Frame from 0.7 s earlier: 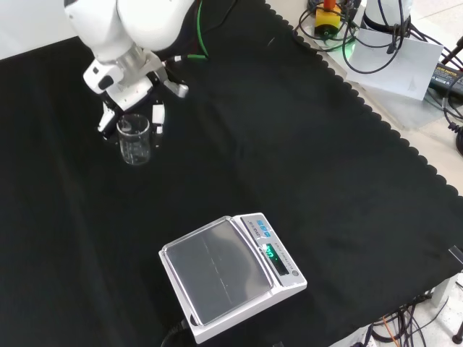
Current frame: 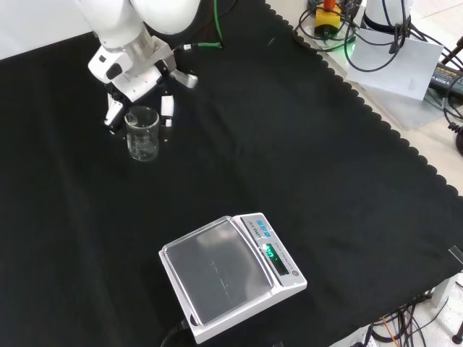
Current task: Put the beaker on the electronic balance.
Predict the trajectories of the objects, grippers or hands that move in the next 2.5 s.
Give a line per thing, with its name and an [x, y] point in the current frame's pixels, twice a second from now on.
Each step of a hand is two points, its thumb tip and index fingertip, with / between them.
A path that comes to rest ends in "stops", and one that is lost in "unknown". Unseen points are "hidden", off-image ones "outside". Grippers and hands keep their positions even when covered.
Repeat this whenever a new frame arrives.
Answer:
clear glass beaker: [143, 134] [177, 168] [203, 209] [215, 241] [217, 241] [220, 242]
five-fingered robot hand: [163, 138]/[123, 135] [199, 170]/[157, 171] [224, 207]/[182, 215] [236, 236]/[195, 252] [243, 236]/[188, 256] [251, 236]/[182, 261]

